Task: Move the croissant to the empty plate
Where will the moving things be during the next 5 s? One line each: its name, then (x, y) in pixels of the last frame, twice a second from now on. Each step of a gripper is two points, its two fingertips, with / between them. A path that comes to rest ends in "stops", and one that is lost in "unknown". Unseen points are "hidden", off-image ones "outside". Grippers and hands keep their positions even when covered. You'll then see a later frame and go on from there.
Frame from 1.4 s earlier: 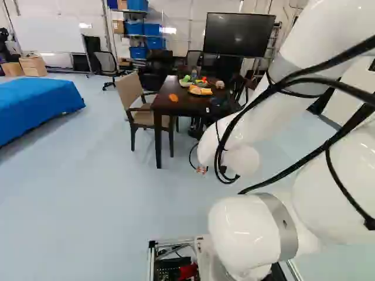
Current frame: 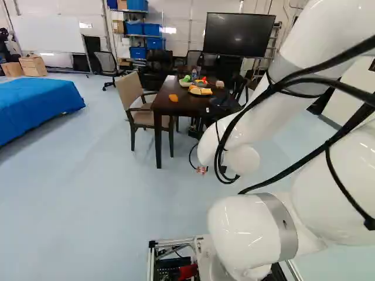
golden croissant: (173, 98) (173, 100) (173, 103) (173, 106) (170, 111) (166, 116) (163, 122) (160, 128) (158, 134) (158, 138) (158, 138)

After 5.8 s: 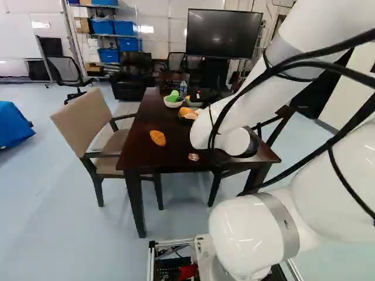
robot's right gripper: (185, 119)/(209, 118) (177, 116)/(201, 114) (169, 114)/(193, 112) (162, 113)/(185, 110) (156, 114)/(181, 110) (154, 116)/(179, 112) (154, 119)/(179, 114) (154, 124)/(178, 119) (152, 128)/(177, 123) (150, 135)/(175, 130) (150, 140)/(174, 135)

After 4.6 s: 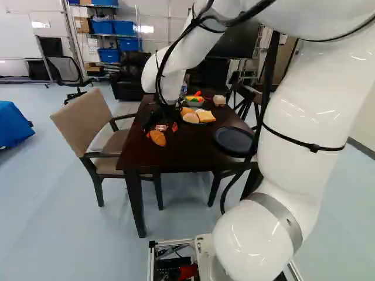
golden croissant: (158, 138) (158, 138) (158, 138) (158, 138) (158, 138) (158, 138) (158, 138) (158, 138) (158, 138) (162, 136) (171, 132)
robot's right gripper: (150, 136)/(174, 131) (150, 140)/(174, 135) (149, 142)/(173, 136) (147, 141)/(171, 136) (147, 141)/(170, 136) (148, 141)/(169, 137) (151, 142)/(166, 138) (151, 141)/(165, 138) (152, 141)/(164, 138) (154, 139)/(166, 136) (164, 135)/(177, 133)

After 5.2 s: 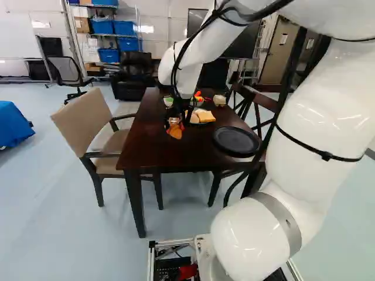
golden croissant: (175, 131) (186, 124) (197, 119) (206, 118) (215, 117) (225, 118) (231, 120) (236, 123) (242, 126) (241, 131) (239, 136)
robot's right gripper: (168, 133)/(181, 132) (178, 126)/(191, 125) (190, 119)/(203, 119) (199, 118)/(212, 118) (208, 117)/(221, 118) (217, 117)/(230, 119) (227, 121)/(240, 123) (237, 127)/(251, 130) (237, 127)/(251, 130) (234, 129)/(247, 132) (233, 135)/(246, 138)

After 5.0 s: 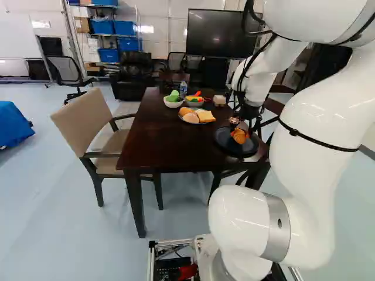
robot's right gripper: (233, 135)/(246, 138) (231, 134)/(248, 138) (228, 130)/(253, 135) (229, 125)/(254, 131) (230, 120)/(256, 125) (231, 114)/(257, 119) (231, 113)/(258, 118) (230, 113)/(257, 118) (227, 115)/(253, 119) (222, 116)/(247, 120) (216, 119)/(240, 122)

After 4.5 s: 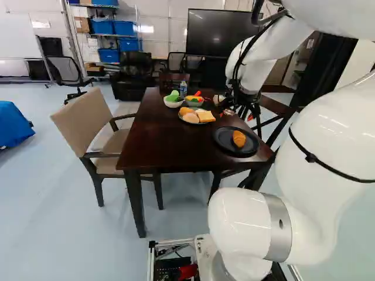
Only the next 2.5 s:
robot's right gripper: (222, 116)/(247, 120) (216, 119)/(240, 122) (208, 122)/(232, 124) (202, 124)/(226, 125) (198, 126)/(222, 127) (195, 128)/(220, 128)

